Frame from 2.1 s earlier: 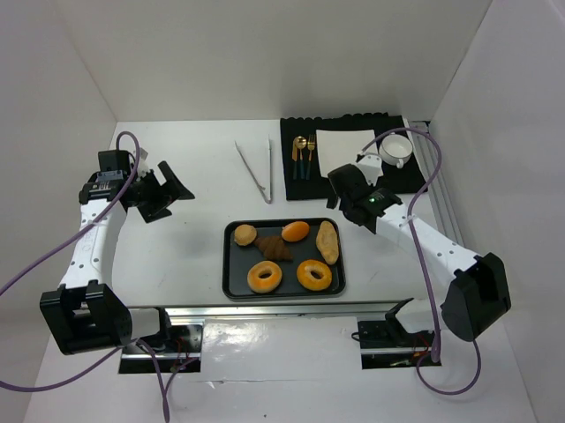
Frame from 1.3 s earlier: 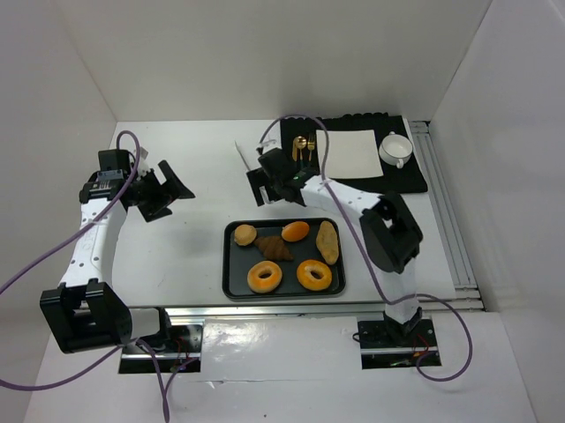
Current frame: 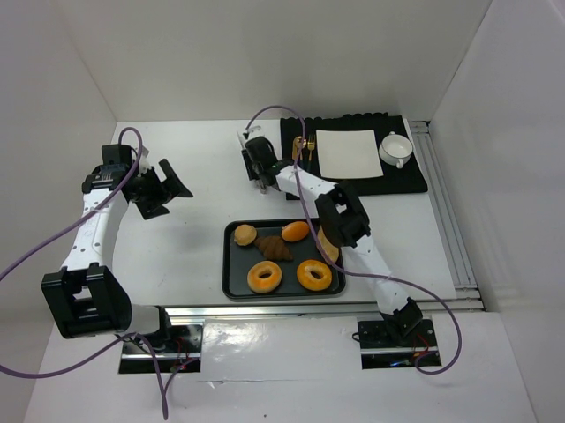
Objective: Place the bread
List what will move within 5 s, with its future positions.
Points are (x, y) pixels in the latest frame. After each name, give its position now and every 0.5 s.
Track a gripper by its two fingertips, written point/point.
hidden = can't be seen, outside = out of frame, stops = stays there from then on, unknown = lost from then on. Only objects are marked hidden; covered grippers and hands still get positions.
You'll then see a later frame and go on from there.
metal tongs: (254, 163) (272, 177) (296, 212) (316, 259) (309, 271) (304, 275) (309, 255) (332, 196) (366, 152) (363, 156) (359, 165)
orange bagel: (264, 277) (264, 277) (264, 277) (264, 277) (264, 277) (263, 277) (266, 255) (296, 184) (348, 135) (342, 142) (343, 147)
robot's right gripper: (251, 171)/(260, 168) (264, 172)/(269, 170) (301, 232)/(308, 229) (312, 265)/(324, 261) (308, 275)/(322, 271) (303, 278)/(316, 275) (307, 271)/(314, 269) (325, 199)/(333, 198) (371, 153)/(378, 156) (360, 161)/(366, 164) (363, 156)/(376, 163)

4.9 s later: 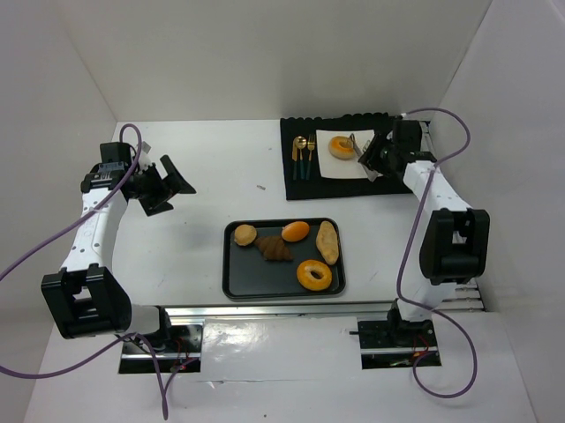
metal tongs: (365, 157) (333, 205) (314, 250) (306, 256) (299, 255) (315, 237) (374, 167) (370, 162) (368, 175) (367, 194) (366, 197)
brown croissant: (274, 249) (274, 249) (274, 249) (273, 249) (271, 249) (286, 220) (372, 149) (368, 145) (365, 152) (365, 157) (365, 158)
robot's right gripper: (361, 159)/(373, 166) (338, 196)/(352, 195) (312, 260)/(324, 254) (303, 266)/(318, 257) (298, 263)/(310, 256) (316, 241)/(329, 235) (372, 172)/(385, 175) (366, 167)/(379, 172) (361, 170)/(380, 178) (346, 156)/(365, 160) (361, 194)/(383, 203)

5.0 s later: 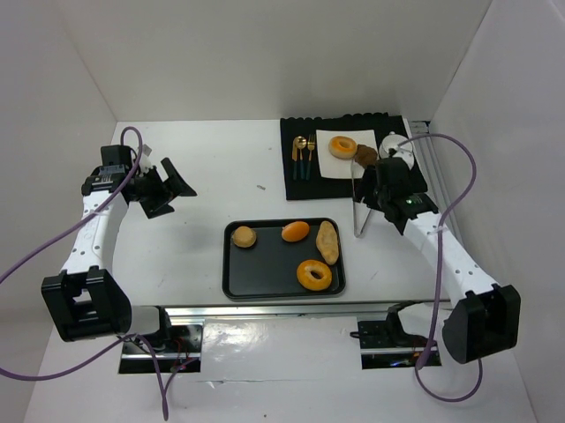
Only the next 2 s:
metal tongs: (366, 197) (366, 197) (368, 195) (370, 192) (370, 218)
robot's right gripper: (359, 193)/(381, 200) (371, 207)/(384, 216) (373, 207)/(374, 208) (376, 205)/(376, 205) (372, 223)/(399, 237)

